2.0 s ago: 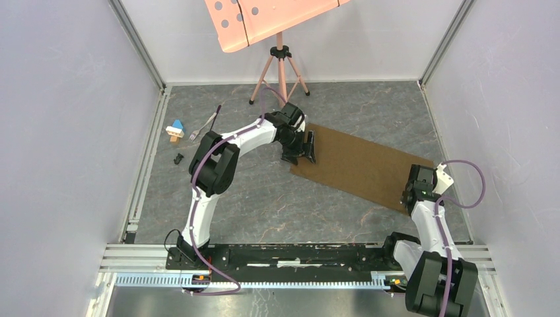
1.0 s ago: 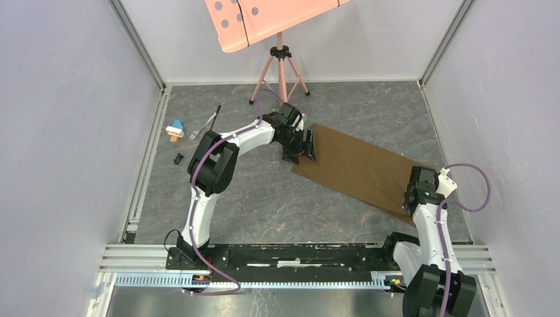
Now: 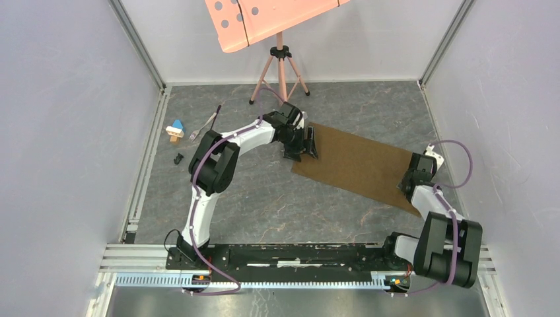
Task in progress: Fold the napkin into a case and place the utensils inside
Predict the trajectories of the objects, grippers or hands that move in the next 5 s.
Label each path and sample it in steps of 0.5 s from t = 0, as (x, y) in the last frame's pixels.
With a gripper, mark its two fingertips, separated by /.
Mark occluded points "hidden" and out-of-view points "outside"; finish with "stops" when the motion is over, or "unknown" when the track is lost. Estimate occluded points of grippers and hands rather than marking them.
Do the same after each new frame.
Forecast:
robot's left gripper: (301, 160)/(317, 158) (304, 143)/(320, 141) (310, 129)/(326, 129) (308, 130)/(324, 130) (307, 129)/(323, 128) (307, 129)/(323, 127) (308, 129)/(325, 128) (321, 133)/(339, 130) (321, 168)/(339, 171) (310, 180)/(327, 185) (304, 179)/(321, 186)
robot's right gripper: (405, 186)/(410, 189) (391, 159)/(407, 163) (395, 154)/(411, 159) (402, 150)/(416, 157) (394, 138)/(413, 145) (395, 139)/(409, 147) (405, 141)/(425, 151) (390, 167)/(412, 177) (398, 180)/(419, 189) (410, 176)/(430, 184) (408, 181)/(424, 187)

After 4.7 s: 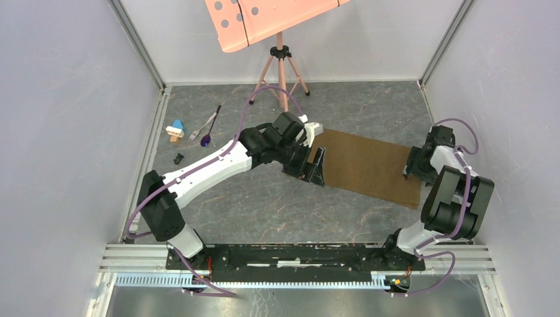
brown cloth napkin: (355, 167) (355, 167) (355, 167) (355, 167) (358, 165) (361, 162) (368, 162) (360, 161) (341, 159) stops
robot's left gripper: (306, 178)/(323, 185) (304, 179)/(320, 186) (301, 175)/(318, 183) (300, 175)/(317, 182) (300, 175)/(316, 182) (300, 171)/(316, 179) (293, 180)/(309, 188) (279, 166)/(295, 170) (270, 152)/(285, 154) (264, 150)/(279, 151) (261, 152)/(277, 153)
robot's right gripper: (408, 178)/(426, 185) (408, 181)/(421, 186) (406, 180)/(420, 184) (413, 179)/(425, 183) (410, 180)/(422, 184) (417, 175)/(418, 175) (429, 171)/(429, 171) (413, 150)/(413, 150) (347, 148)/(347, 148) (332, 150)/(332, 150) (322, 151)/(322, 151)

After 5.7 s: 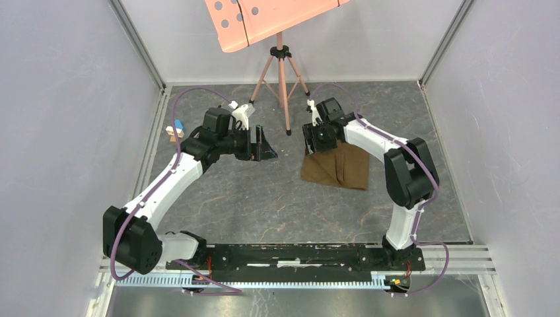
robot's left gripper: (261, 154)/(276, 155) (261, 155)/(276, 156) (260, 154)/(276, 156) (260, 154)/(275, 156) (261, 155)/(276, 156) (293, 178)/(307, 176) (312, 181)/(319, 180) (303, 173)/(315, 174) (299, 174)/(309, 175) (301, 174)/(304, 174) (303, 174)/(303, 174)
robot's right gripper: (308, 153)/(320, 150) (336, 155)/(352, 156) (334, 164)/(341, 167) (321, 168)/(325, 169) (317, 172)/(323, 171) (344, 185)/(348, 185) (343, 181)/(351, 180) (343, 181)/(350, 181) (344, 182)/(350, 182) (347, 181)/(354, 181) (349, 184)/(355, 183)

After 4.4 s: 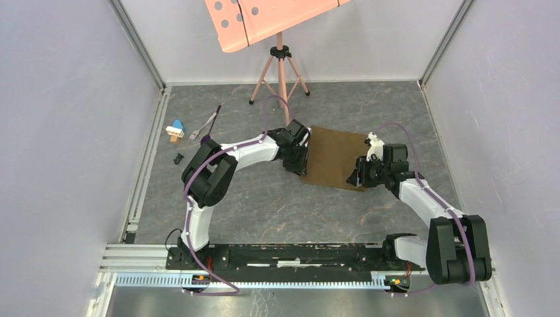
brown cloth napkin: (335, 158) (335, 158) (336, 157) (337, 156) (340, 159) (344, 166) stops
robot's left gripper: (301, 174)/(305, 175) (303, 174)/(303, 174) (302, 173)/(302, 173) (303, 173)/(303, 173) (317, 186)/(317, 186) (310, 159)/(311, 158) (316, 151)/(316, 151) (311, 153)/(311, 153) (311, 153)/(311, 153) (311, 153)/(311, 153) (313, 152)/(316, 151)
robot's right gripper: (347, 180)/(353, 180) (350, 184)/(355, 183) (353, 185)/(357, 185) (356, 186)/(359, 187) (365, 180)/(372, 180) (331, 176)/(333, 176) (319, 188)/(322, 188) (322, 195)/(328, 193) (323, 136)/(336, 138) (336, 130)/(346, 134) (346, 121)/(359, 124)

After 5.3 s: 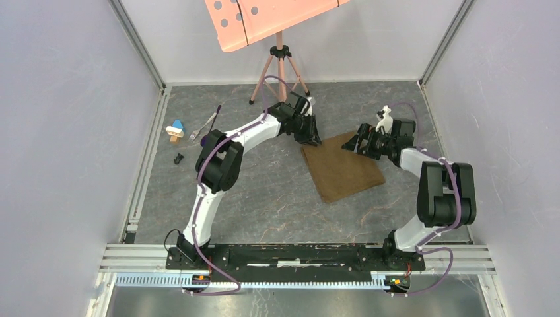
brown cloth napkin: (343, 166) (343, 166) (338, 169) (341, 175) (341, 175) (341, 175) (339, 178) (335, 181) stops
robot's left gripper: (318, 145)/(320, 144) (306, 154)/(309, 154) (308, 180)/(311, 180) (313, 181)/(318, 180) (308, 193)/(310, 193) (308, 193)/(310, 193) (305, 197)/(309, 198) (294, 174)/(308, 180) (276, 159)/(290, 162) stops
robot's right gripper: (343, 147)/(357, 151) (349, 161)/(366, 165) (337, 144)/(355, 143) (328, 149)/(342, 149) (309, 153)/(319, 154) (302, 147)/(310, 149) (300, 140)/(308, 143) (313, 128)/(331, 125) (369, 203)/(384, 208) (363, 207)/(372, 211) (361, 206)/(368, 210)

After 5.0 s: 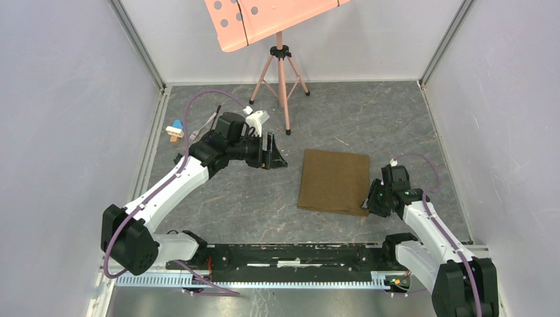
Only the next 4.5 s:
robot's left gripper: (273, 162)/(287, 164) (274, 163)/(287, 165) (274, 165)/(287, 168) (275, 166)/(288, 169) (291, 196)/(299, 198) (296, 208)/(302, 209) (296, 201)/(303, 203) stops
robot's right gripper: (361, 207)/(368, 210) (362, 209)/(367, 212) (363, 208)/(368, 211) (366, 207)/(366, 207) (347, 191)/(347, 191) (328, 170)/(328, 170) (320, 159)/(320, 159) (319, 156)/(319, 156) (316, 153)/(316, 153) (314, 150)/(314, 150)

